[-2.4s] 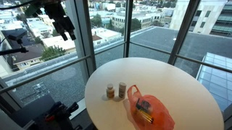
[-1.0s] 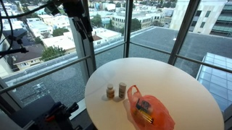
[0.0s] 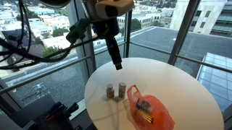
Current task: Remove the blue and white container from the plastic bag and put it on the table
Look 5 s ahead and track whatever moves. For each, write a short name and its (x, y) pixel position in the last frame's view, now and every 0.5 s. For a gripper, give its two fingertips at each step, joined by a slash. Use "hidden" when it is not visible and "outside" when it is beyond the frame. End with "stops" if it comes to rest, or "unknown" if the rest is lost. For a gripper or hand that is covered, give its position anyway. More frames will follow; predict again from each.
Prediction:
gripper: (119, 69)/(115, 57) (119, 70)/(115, 58) (126, 75)/(124, 61) (137, 93)/(135, 77) (140, 110)/(139, 92) (140, 120)/(140, 101) (142, 123)/(143, 105) (142, 123)/(142, 105) (142, 126)/(142, 108) (147, 125)/(146, 108) (149, 121)/(148, 105)

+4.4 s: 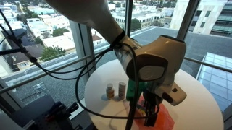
blue and white container: (144, 105) (144, 105) (144, 105) (144, 105) (144, 105) (144, 105) (144, 106) (144, 106) (144, 107) (145, 104) (145, 100)
gripper: (146, 125)/(145, 108) (149, 122)/(147, 106) (150, 118)/(148, 103) (149, 116)/(147, 101) (149, 114)/(146, 100) (148, 113)/(145, 99) (147, 111)/(145, 98) (146, 111)/(144, 98) (146, 111)/(145, 102) (147, 109)/(146, 100) (145, 104)/(144, 94)

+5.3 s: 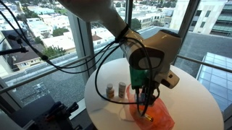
blue and white container: (144, 98) (140, 97) (137, 97) (131, 97) (123, 99) (117, 101) (115, 103) stops
gripper: (145, 104)/(143, 95) (139, 102)/(137, 93) (136, 101)/(133, 92) (132, 102)/(129, 93) (122, 100)/(119, 93) (117, 104)/(113, 96) (117, 107)/(112, 96) (120, 105)/(113, 95) (122, 99)/(115, 89) (120, 89)/(113, 79) (116, 73)/(108, 66)

